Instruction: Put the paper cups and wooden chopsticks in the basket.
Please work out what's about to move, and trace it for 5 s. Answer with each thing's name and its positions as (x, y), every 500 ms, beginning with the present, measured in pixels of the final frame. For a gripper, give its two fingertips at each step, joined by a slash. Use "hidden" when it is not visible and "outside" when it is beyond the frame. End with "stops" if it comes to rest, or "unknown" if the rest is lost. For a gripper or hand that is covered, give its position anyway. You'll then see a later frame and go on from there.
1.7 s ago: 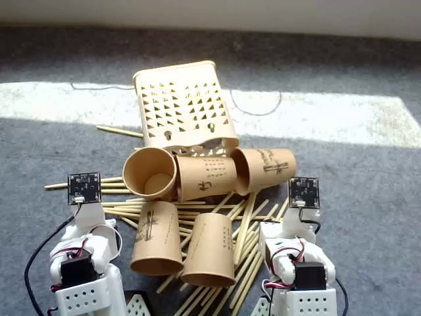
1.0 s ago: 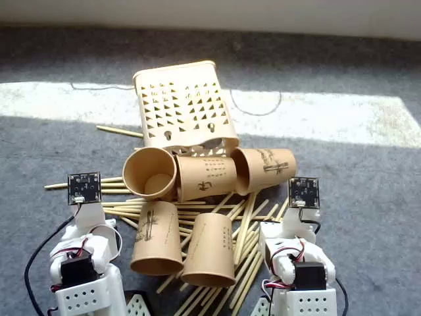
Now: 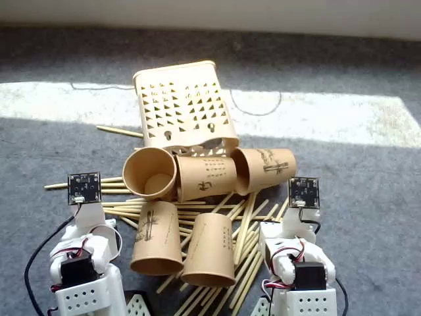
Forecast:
beige plastic basket: (185, 111) (185, 111) (185, 111) (185, 111) (185, 111) (185, 111) (185, 111) (185, 111) (185, 110) (184, 108) (178, 105)
right gripper: (276, 222)/(282, 222) (276, 222)/(282, 222) (276, 222)/(282, 222) (279, 219)/(285, 219) (273, 202)/(281, 201) (262, 178)/(272, 175) (247, 159)/(262, 153) (226, 149)/(249, 138) (222, 142)/(245, 131) (228, 134)/(236, 129) (223, 125)/(229, 122)

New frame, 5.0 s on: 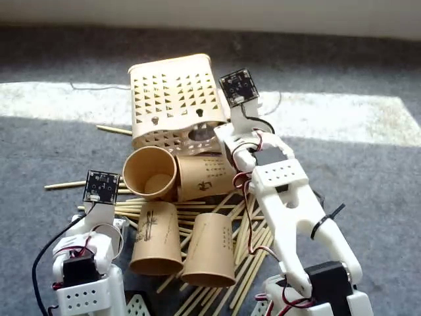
beige plastic basket: (178, 105) (184, 111) (189, 117) (195, 120) (200, 113) (206, 105) (211, 98) (212, 93) (212, 90) stops
brown paper cup: (151, 174) (152, 180) (154, 186) (155, 190) (154, 184) (153, 178) (152, 174) stops
brown paper cup: (157, 240) (155, 244) (153, 249) (152, 253) stops
right gripper: (223, 125)/(229, 122) (230, 124)/(236, 122) (238, 123)/(243, 122) (244, 121)/(250, 120) (249, 113)/(255, 112) (254, 106)/(260, 105) (259, 100)/(266, 99) (259, 100)/(275, 98) (251, 107)/(274, 102) (208, 141)/(229, 130) (174, 169)/(193, 156)

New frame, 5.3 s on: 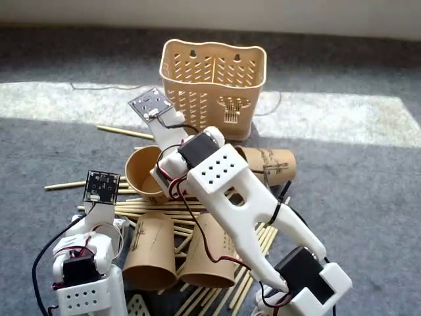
brown paper cup: (152, 174) (152, 180) (152, 185) (154, 171) (163, 146) (173, 97) (201, 53) (221, 39) (226, 48) (230, 52) (230, 53)
right gripper: (169, 178)/(185, 165) (171, 178)/(182, 169) (173, 178)/(178, 174) (177, 167)/(182, 164) (187, 144)/(191, 142) (202, 100)/(208, 96) (234, 61)/(240, 57) (251, 48)/(258, 44) (253, 54)/(258, 52) (255, 57)/(260, 55) (255, 58)/(260, 56)

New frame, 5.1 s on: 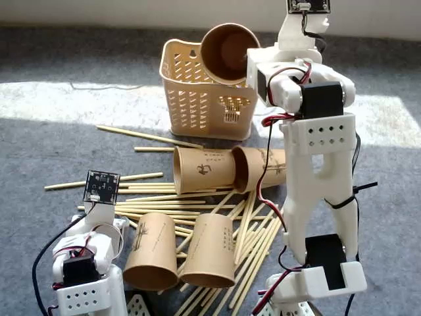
brown paper cup: (230, 54) (235, 63) (235, 69) (235, 74) stops
brown paper cup: (262, 169) (262, 169) (262, 169) (262, 169) (262, 169) (262, 169) (262, 169) (262, 169) (263, 169) (264, 169) (272, 169)
right gripper: (255, 59)/(260, 57) (259, 66)/(264, 64) (258, 67)/(264, 65) (257, 68)/(264, 66) (258, 86)/(271, 84) (261, 109)/(279, 106) (243, 148)/(262, 140) (236, 171)/(253, 161) (241, 173)/(256, 164) (253, 171)/(262, 165) (278, 167)/(283, 164)

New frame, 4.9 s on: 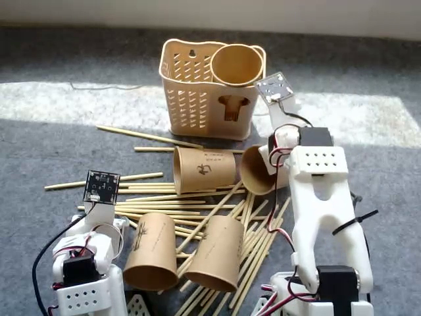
brown paper cup: (269, 169) (284, 169) (293, 164) (301, 149) (303, 115) (273, 79) (259, 63) (251, 67) (243, 62) (237, 56) (236, 68)
right gripper: (272, 167)/(278, 163) (301, 169)/(306, 167) (312, 164)/(317, 162) (323, 146)/(328, 144) (332, 111)/(338, 108) (300, 72)/(307, 68) (286, 56)/(293, 53) (275, 61)/(281, 58) (266, 56)/(273, 54) (258, 47)/(268, 45) (247, 51)/(267, 52)

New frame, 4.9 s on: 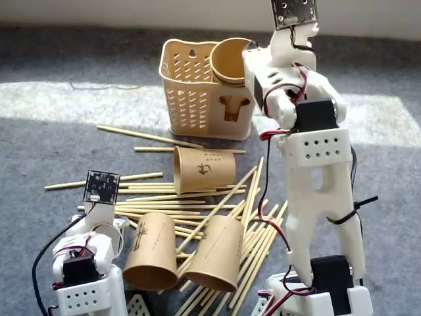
left gripper: (97, 224)/(102, 224) (97, 224)/(102, 224) (97, 224)/(102, 224) (97, 224)/(102, 224) (97, 224)/(102, 224) (97, 224)/(102, 224) (97, 224)/(102, 224) (97, 224)/(102, 224) (97, 224)/(102, 224) (91, 217)/(97, 218) (81, 204)/(88, 206)
right gripper: (249, 45)/(269, 47) (239, 72)/(261, 71) (238, 76)/(261, 74) (236, 68)/(259, 66) (247, 107)/(265, 103) (255, 157)/(268, 153) (256, 187)/(266, 184) (263, 202)/(270, 201) (265, 209)/(272, 208) (264, 213)/(270, 211) (264, 213)/(270, 211)

